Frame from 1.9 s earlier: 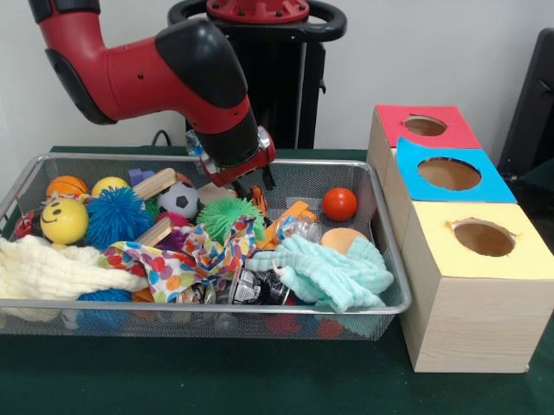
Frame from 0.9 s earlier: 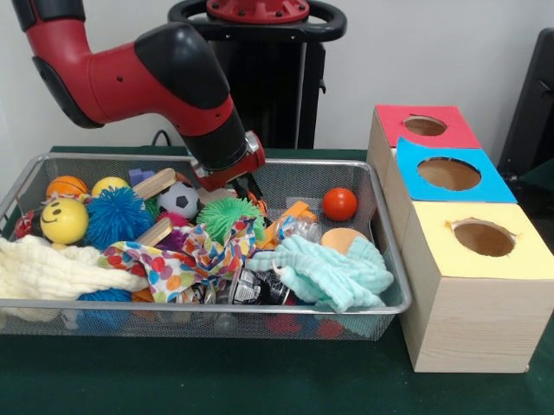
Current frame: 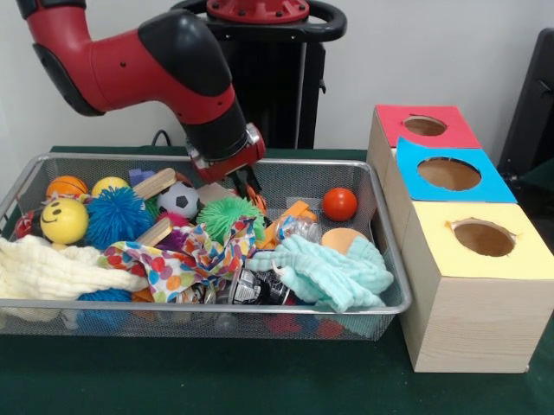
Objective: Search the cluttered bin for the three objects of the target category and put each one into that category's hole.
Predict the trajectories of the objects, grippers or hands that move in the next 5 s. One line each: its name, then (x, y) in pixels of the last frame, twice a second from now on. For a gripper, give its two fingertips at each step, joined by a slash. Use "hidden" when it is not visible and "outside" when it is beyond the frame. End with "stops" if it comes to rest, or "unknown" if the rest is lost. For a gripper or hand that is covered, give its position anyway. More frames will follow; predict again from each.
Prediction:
orange plush tiger: (249, 201) (241, 176) (235, 160) (235, 144) (242, 123) (250, 115) (262, 111) (287, 98) (319, 69) (335, 70) (339, 72)
gripper: (252, 195)/(252, 195) (241, 169)/(241, 169) (235, 147)/(235, 147) (239, 137)/(239, 137) (247, 116)/(247, 116) (255, 100)/(254, 100) (266, 100)/(266, 100) (288, 91)/(288, 91) (323, 61)/(323, 61) (340, 60)/(340, 60) (342, 62)/(342, 62)

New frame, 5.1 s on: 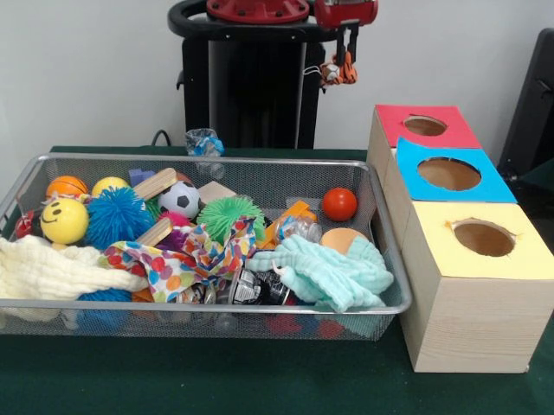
orange plush tiger: (339, 72) (349, 66) (361, 61) (370, 59) (371, 58) (374, 61) (379, 68) (383, 73) (388, 76) (396, 80) (403, 79)
gripper: (343, 61)/(343, 61) (353, 57)/(353, 57) (366, 51)/(366, 51) (373, 50)/(373, 50) (375, 50)/(375, 50) (378, 52)/(378, 52) (384, 59)/(384, 59) (387, 65)/(387, 65) (392, 68)/(392, 68) (400, 72)/(400, 72) (408, 69)/(408, 69)

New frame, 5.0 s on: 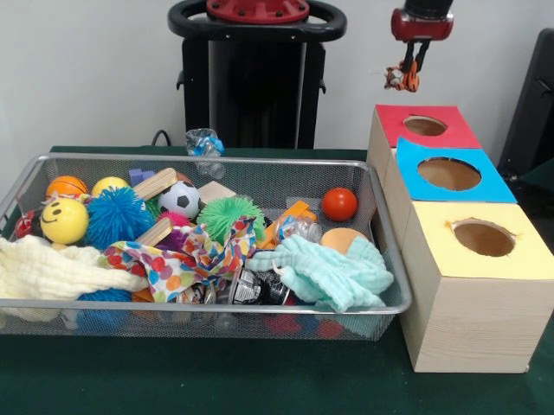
orange plush tiger: (403, 79) (414, 65) (424, 47) (429, 50) (427, 66) (413, 85) (403, 94) (398, 95) (393, 98) (388, 103) (404, 95)
gripper: (411, 67)/(411, 67) (422, 49)/(422, 49) (430, 37)/(430, 37) (435, 42)/(435, 42) (430, 75)/(430, 75) (413, 86)/(413, 86) (405, 85)/(405, 85) (400, 88)/(400, 88) (391, 96)/(391, 96) (390, 99)/(390, 99) (412, 84)/(412, 84)

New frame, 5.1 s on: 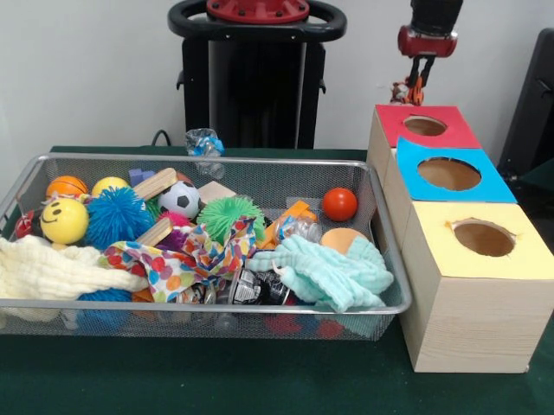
orange plush tiger: (408, 93) (428, 76) (439, 68) (443, 49) (444, 48) (467, 59) (489, 73) (495, 81) (481, 91) (463, 104) (459, 106)
gripper: (412, 84)/(412, 84) (432, 65)/(432, 65) (443, 59)/(442, 59) (447, 39)/(447, 39) (448, 39)/(448, 39) (473, 50)/(473, 50) (497, 66)/(497, 66) (501, 71)/(501, 71) (486, 81)/(486, 81) (457, 106)/(457, 106) (454, 111)/(454, 111)

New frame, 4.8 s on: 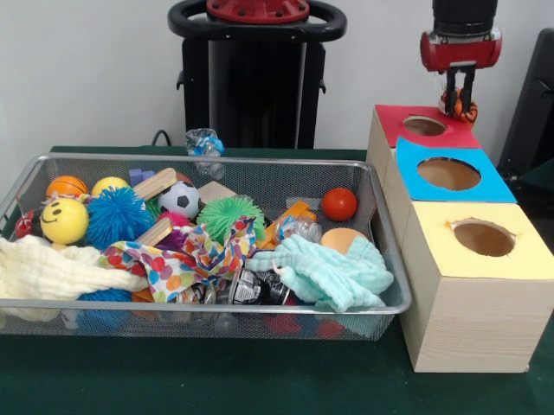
orange plush tiger: (459, 106) (460, 106) (452, 80) (447, 57) (446, 54) (441, 51) (433, 48) (430, 50) (442, 62) (445, 64) (447, 65)
gripper: (453, 109)/(453, 109) (455, 110)/(455, 110) (459, 91)/(459, 91) (452, 52)/(452, 52) (451, 47)/(451, 47) (448, 47)/(448, 47) (440, 43)/(440, 43) (435, 42)/(435, 42) (443, 54)/(443, 54) (451, 60)/(451, 60) (451, 60)/(450, 60)

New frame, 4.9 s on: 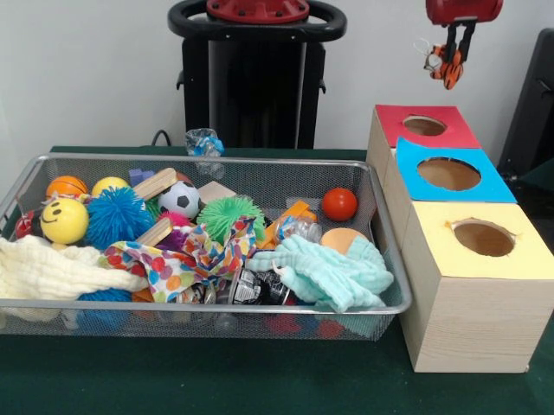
orange plush tiger: (446, 65) (450, 67) (457, 71) (462, 77) (456, 80) (452, 82) (443, 86) (430, 90) (434, 94) (432, 88) (423, 80)
gripper: (450, 60)/(450, 60) (455, 62)/(455, 62) (463, 67)/(463, 67) (470, 73)/(470, 73) (459, 75)/(459, 75) (456, 78)/(456, 78) (446, 81)/(446, 81) (431, 85)/(431, 85) (442, 92)/(442, 92) (445, 85)/(445, 85) (429, 74)/(429, 74)

